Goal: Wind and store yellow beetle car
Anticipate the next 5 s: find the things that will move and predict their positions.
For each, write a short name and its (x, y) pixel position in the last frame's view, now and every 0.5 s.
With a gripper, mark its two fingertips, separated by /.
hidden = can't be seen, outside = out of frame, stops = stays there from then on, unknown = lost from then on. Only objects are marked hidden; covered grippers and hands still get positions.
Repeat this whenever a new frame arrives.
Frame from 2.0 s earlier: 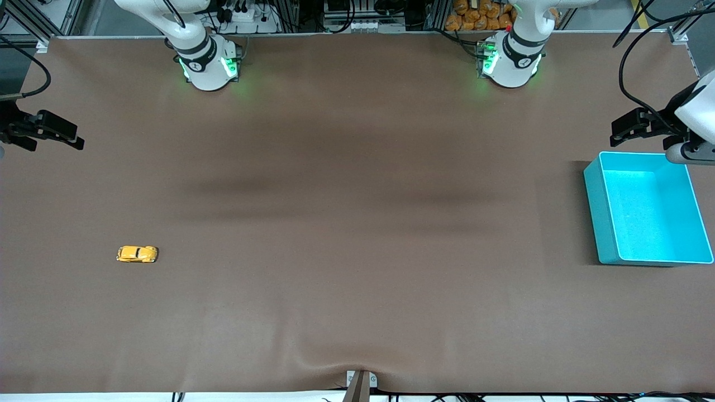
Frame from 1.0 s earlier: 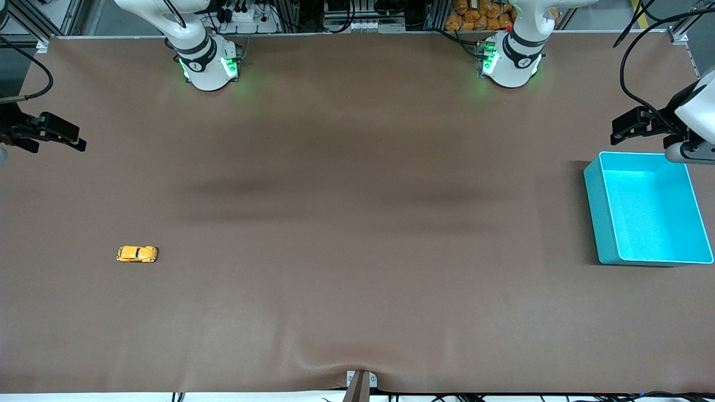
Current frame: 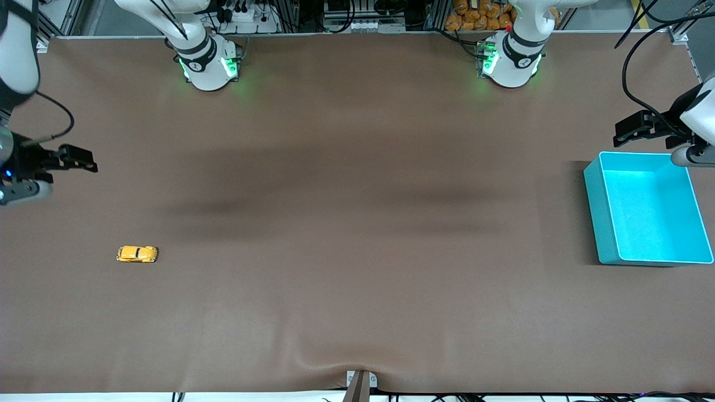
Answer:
yellow beetle toy car: (137, 255) (137, 255) (137, 255) (137, 255) (137, 255) (137, 255) (137, 255) (137, 254) (135, 253) (119, 247) (100, 241)
robot's right gripper: (54, 178)/(94, 168) (78, 206)/(113, 190) (91, 228)/(119, 203) (101, 247)/(119, 217) (120, 258)/(129, 228) (129, 259)/(136, 230) (129, 262)/(137, 234) (132, 259)/(135, 244) (131, 258)/(134, 245) (114, 253)/(117, 240) (96, 246)/(99, 233)

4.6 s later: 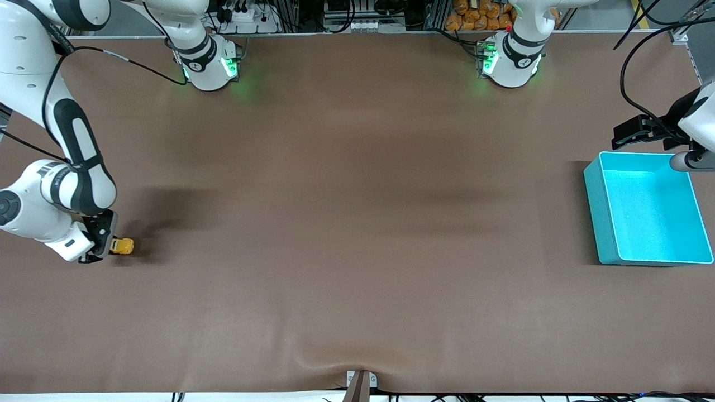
yellow beetle toy car: (114, 246) (95, 239) (95, 233) (166, 228) (237, 223) (308, 217) (375, 206) (443, 196) (455, 194) stops
robot's left gripper: (615, 146)/(662, 145) (615, 146)/(662, 146) (615, 146)/(662, 146) (615, 146)/(662, 145) (615, 146)/(662, 145) (614, 147)/(660, 145) (613, 148)/(659, 145) (611, 149)/(657, 146) (607, 150)/(652, 146) (595, 158)/(638, 151) (558, 182)/(593, 162)
robot's right gripper: (109, 252)/(112, 238) (91, 244)/(94, 231) (71, 239)/(73, 226) (57, 245)/(62, 219) (61, 251)/(65, 223) (104, 281)/(104, 250) (142, 284)/(145, 252) (140, 277)/(147, 244) (125, 264)/(141, 231) (115, 244)/(142, 214) (86, 217)/(122, 193)

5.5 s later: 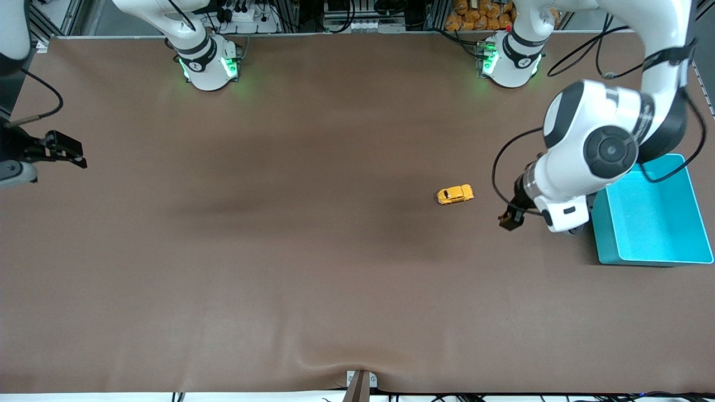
yellow beetle toy car: (455, 194) (455, 194) (455, 194) (455, 194) (455, 194) (455, 195) (456, 195) (456, 195) (463, 197) (495, 206) (551, 205)
robot's left gripper: (504, 218)/(518, 185) (487, 238)/(486, 204) (465, 225)/(464, 194) (462, 219)/(459, 190) (454, 207)/(453, 179) (452, 205)/(452, 177) (453, 203)/(452, 177) (453, 200)/(453, 183) (455, 199)/(455, 186) (481, 211)/(480, 198) (547, 212)/(551, 198)
robot's right gripper: (38, 178)/(83, 164) (37, 147)/(82, 148) (27, 141)/(72, 143) (25, 139)/(69, 141) (30, 140)/(74, 141) (27, 140)/(72, 140) stops

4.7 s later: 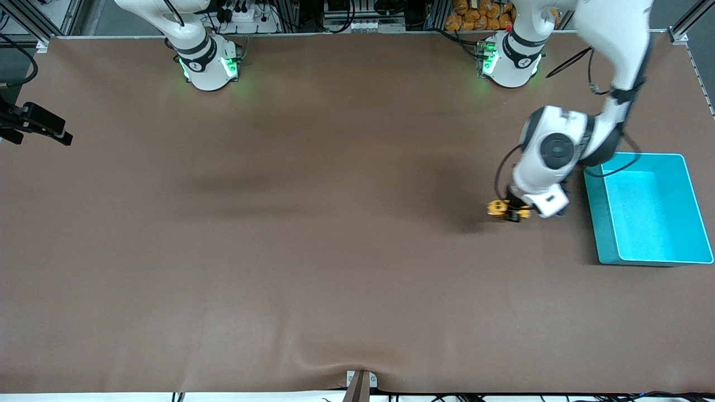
yellow beetle toy car: (508, 210) (581, 201) (633, 190) (650, 183) (649, 194) (646, 202) (640, 206) (635, 208) stops
robot's left gripper: (505, 214)/(506, 200) (578, 207)/(584, 194) (630, 192)/(641, 181) (644, 182)/(657, 175) (645, 192)/(660, 187) (643, 200)/(658, 197) (633, 204)/(648, 201) (629, 205)/(643, 203) (625, 207)/(653, 202) (635, 218)/(667, 213) (660, 209)/(703, 205)

